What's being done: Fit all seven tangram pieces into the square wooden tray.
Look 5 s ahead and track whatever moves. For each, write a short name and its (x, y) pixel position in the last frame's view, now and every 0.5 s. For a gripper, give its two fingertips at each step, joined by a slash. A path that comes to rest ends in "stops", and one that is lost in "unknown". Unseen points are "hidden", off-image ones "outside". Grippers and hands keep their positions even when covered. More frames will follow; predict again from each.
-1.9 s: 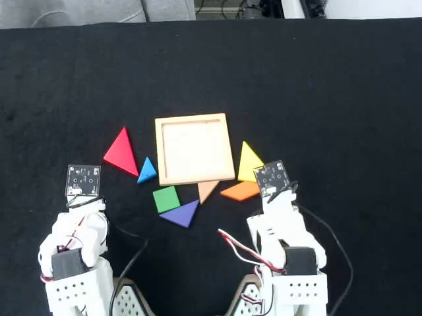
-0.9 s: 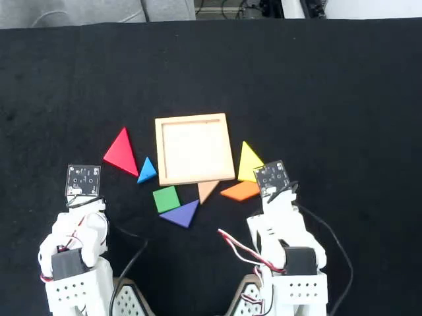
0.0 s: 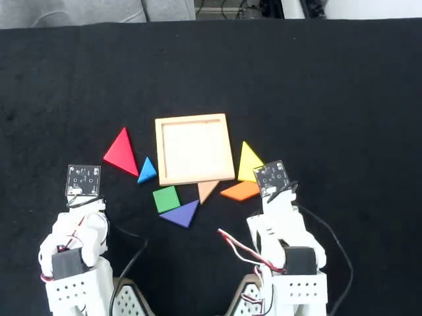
left gripper: (88, 196)/(94, 196) (88, 196)/(94, 196) (88, 196)/(94, 196) (88, 196)/(94, 196) (90, 196)/(95, 196) (93, 192)/(99, 192) (86, 178)/(92, 178) (88, 171)/(94, 171) (92, 160)/(98, 160) (94, 146)/(115, 145) (102, 161)/(142, 152)
right gripper: (260, 199)/(265, 197) (260, 199)/(265, 197) (260, 199)/(265, 197) (260, 199)/(265, 197) (259, 199)/(265, 197) (256, 191)/(262, 190) (250, 162)/(255, 160) (246, 160)/(251, 159) stops

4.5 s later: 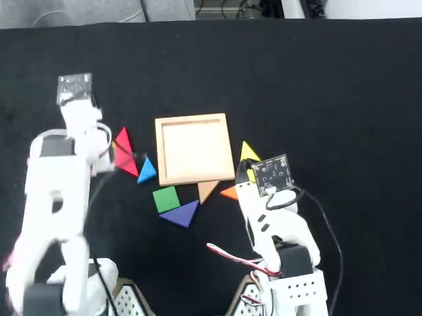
large red triangle: (122, 154) (122, 154) (122, 154) (122, 154) (122, 154) (122, 154) (121, 157) (122, 167) (118, 170) stops
left gripper: (94, 146)/(115, 145) (102, 161)/(142, 152) (98, 164)/(135, 152) (104, 164)/(138, 155) (102, 158)/(138, 148) (103, 159)/(138, 148) (104, 158)/(134, 149) (108, 155)/(129, 149) (93, 181)/(134, 165) (98, 190)/(134, 167) (101, 191)/(135, 168)

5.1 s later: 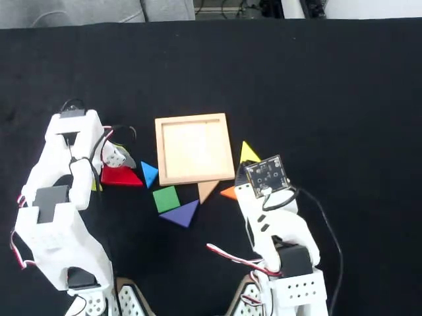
large red triangle: (117, 172) (119, 171) (127, 156) (136, 141) (173, 145) (200, 157) (199, 163) (197, 164) (195, 164) stops
left gripper: (101, 190)/(136, 168) (104, 186)/(135, 167) (115, 165)/(139, 160) (126, 145)/(142, 152) (165, 143)/(170, 160) (195, 151)/(195, 171) (192, 153)/(196, 173) (183, 147)/(197, 167) (175, 141)/(197, 161) (169, 134)/(203, 153) (166, 125)/(215, 142)
right gripper: (243, 161)/(249, 160) (243, 161)/(249, 160) (258, 157)/(263, 156) (273, 153)/(278, 152) (305, 149)/(310, 150) (313, 149)/(318, 150) (312, 149)/(317, 150) (310, 149)/(315, 149) stops

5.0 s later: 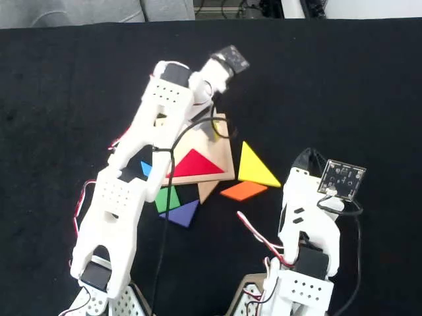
large yellow triangle: (255, 169) (255, 169) (255, 169) (255, 169) (255, 169) hidden hidden hidden hidden (258, 163) (260, 161)
left gripper: (166, 125)/(215, 142) (122, 109)/(188, 112) (82, 131)/(145, 125) (83, 155)/(138, 142) (80, 160)/(132, 143) stops
right gripper: (307, 148)/(313, 149) (305, 148)/(310, 148) (293, 149)/(299, 149) (259, 159)/(265, 158) (245, 170)/(261, 162) (239, 182)/(262, 165) (241, 186)/(265, 167) (244, 182)/(265, 166) (247, 177)/(265, 164) (250, 172)/(265, 162) (255, 166)/(266, 159)

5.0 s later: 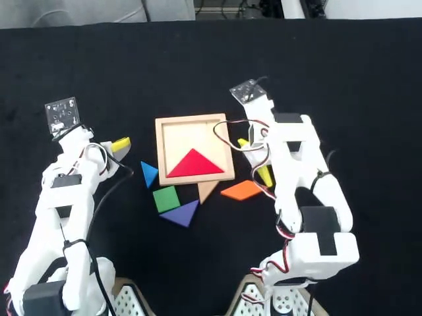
large yellow triangle: (260, 161) (260, 151) (215, 130) (187, 135) (176, 145) (171, 146) (173, 147) stops
left gripper: (79, 160)/(131, 142) (79, 160)/(131, 142) (75, 161)/(125, 140) (73, 163)/(120, 138) stops
right gripper: (255, 166)/(266, 159) (256, 157)/(266, 149) (208, 133)/(221, 130) (180, 135)/(193, 136) (168, 145)/(183, 145) (163, 146)/(178, 145) (165, 145)/(180, 145) (166, 145)/(182, 145) (166, 144)/(184, 144) (168, 141)/(189, 139) (176, 132)/(200, 129)

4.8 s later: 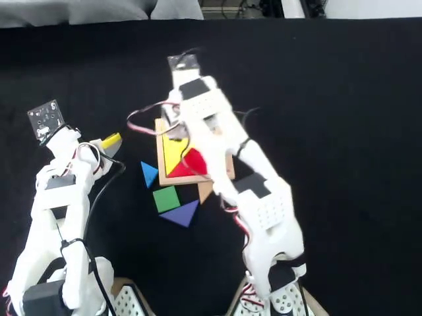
orange parallelogram: hidden (243, 191) (243, 191) (243, 191) (243, 191) (243, 191) (242, 195) (241, 199) hidden hidden hidden
left gripper: (74, 163)/(121, 138) (74, 163)/(121, 138) (73, 161)/(121, 135) (78, 163)/(127, 142) (80, 161)/(130, 146) stops
right gripper: (173, 138)/(196, 135) (181, 124)/(206, 120) (185, 126)/(210, 122) (226, 139)/(256, 130) (259, 193)/(284, 176) (261, 195)/(284, 179) (258, 196)/(280, 180) (254, 197)/(277, 180) (245, 226)/(256, 203) (240, 236)/(245, 211) (236, 229)/(241, 205)

